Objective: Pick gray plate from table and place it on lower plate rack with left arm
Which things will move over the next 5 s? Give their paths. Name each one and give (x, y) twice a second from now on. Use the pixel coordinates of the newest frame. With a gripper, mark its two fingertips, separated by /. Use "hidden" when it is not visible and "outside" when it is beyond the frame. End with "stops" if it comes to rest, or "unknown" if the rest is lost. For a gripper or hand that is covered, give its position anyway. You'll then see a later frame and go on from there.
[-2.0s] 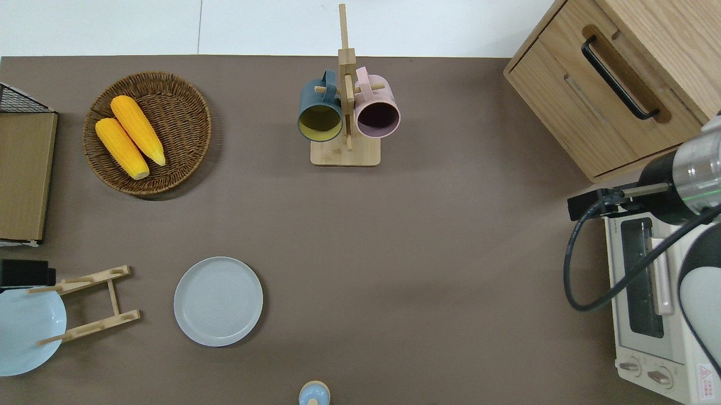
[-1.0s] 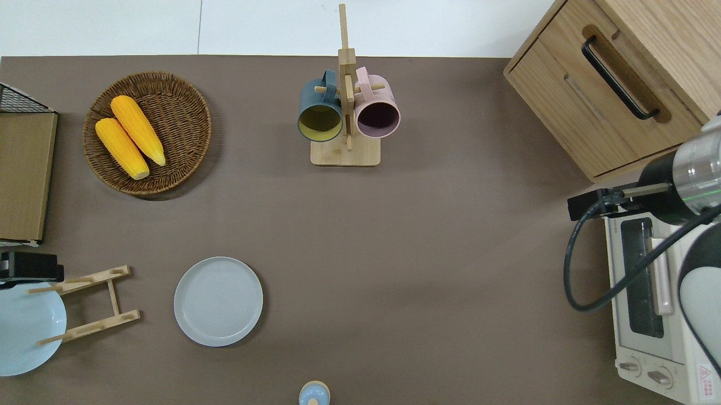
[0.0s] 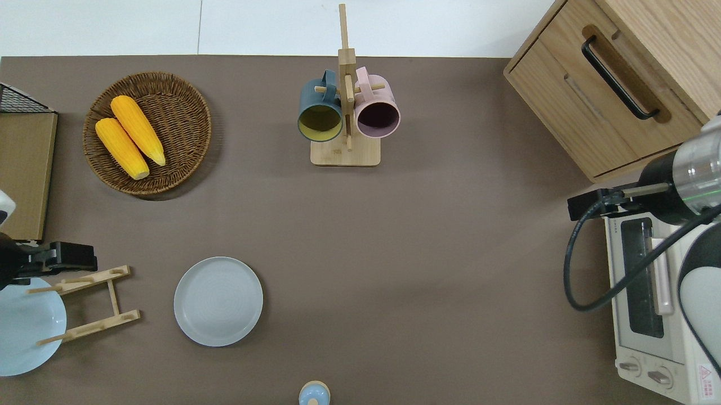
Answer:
gray plate: (219, 301) (219, 301) (219, 301) (219, 301) (219, 301) (219, 301) (219, 301) (219, 301) (220, 300) (211, 286) (202, 271)
robot's left gripper: (93, 265)/(31, 278) (122, 258)/(66, 270) (156, 264)/(108, 275) (178, 272)/(133, 282) (186, 291)/(143, 301) (192, 298)/(151, 308) (197, 301)/(158, 311) (190, 305)/(171, 310) (181, 306)/(180, 307) (175, 295)/(175, 295) (159, 281)/(159, 281)

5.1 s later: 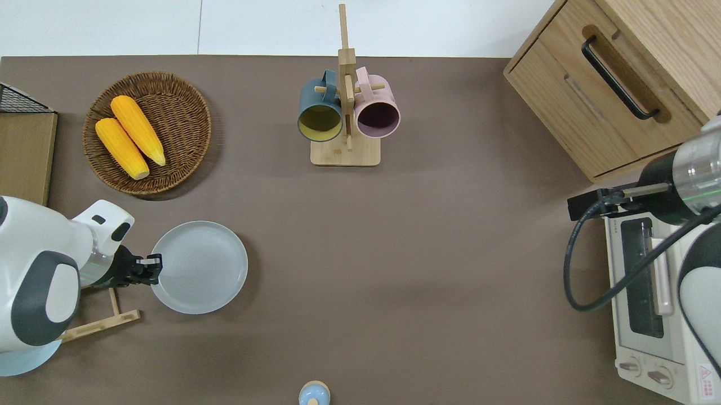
gray plate: (199, 267) (150, 281) (101, 296) (75, 299) (60, 303) (62, 306) (67, 306) (66, 308) (68, 306) (78, 303) (80, 303)
robot's left gripper: (153, 279)/(153, 279) (100, 291)/(100, 291) (43, 306)/(42, 306) (1, 310)/(1, 310) (3, 317)/(2, 317) (4, 321)/(4, 321) (22, 320)/(22, 320) (12, 322)/(12, 322) (19, 321)/(19, 322) (34, 320)/(34, 320) (53, 316)/(40, 321)

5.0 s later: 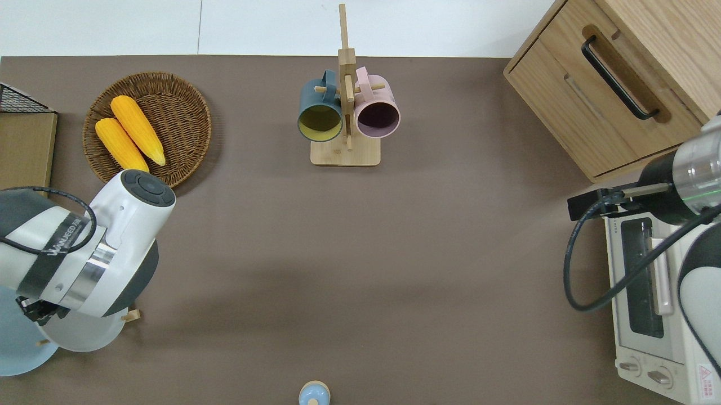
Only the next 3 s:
robot's left gripper: (53, 316)/(40, 321) (69, 309)/(36, 322) (108, 278)/(49, 303) (115, 255)/(49, 280) (83, 248)/(15, 263) (80, 249)/(14, 251) (82, 229)/(19, 237)

